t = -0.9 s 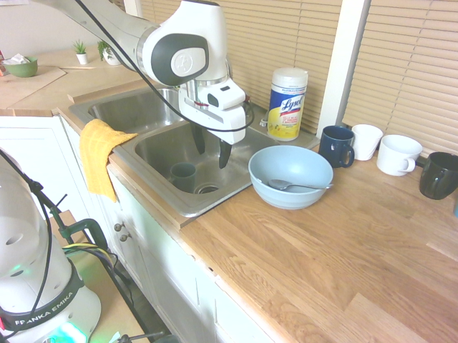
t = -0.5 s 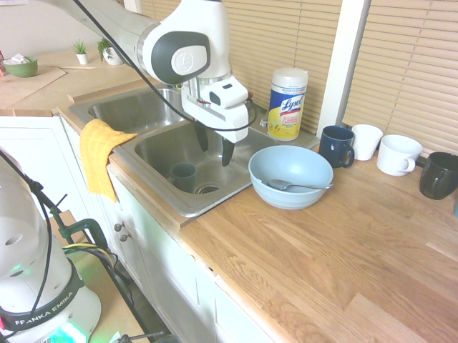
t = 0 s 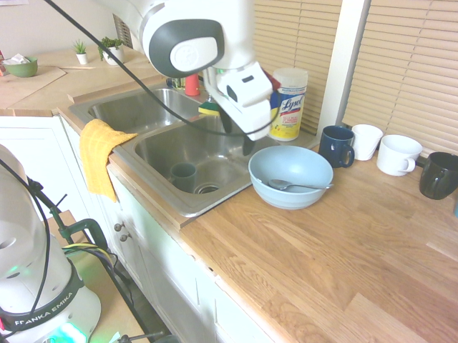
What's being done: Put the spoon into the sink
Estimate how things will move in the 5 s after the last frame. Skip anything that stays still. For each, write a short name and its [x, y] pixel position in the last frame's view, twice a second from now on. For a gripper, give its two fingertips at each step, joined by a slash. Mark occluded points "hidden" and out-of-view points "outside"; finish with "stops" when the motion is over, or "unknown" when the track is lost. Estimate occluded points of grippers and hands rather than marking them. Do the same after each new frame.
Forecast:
metal spoon: [298, 186] [298, 186] [298, 186] [298, 186] [300, 184] [303, 182] [302, 179] [299, 171] [295, 151] [241, 106] [200, 114]
robot gripper: [228, 133]/[245, 155] [254, 141]/[268, 167] [279, 160]/[290, 187] [290, 166]/[299, 193] [294, 172]/[303, 194] [295, 175]/[303, 193] [299, 180]/[302, 187] [298, 174]/[300, 179] [295, 155]/[297, 158] [244, 111]/[246, 113] [206, 119]/[208, 121]

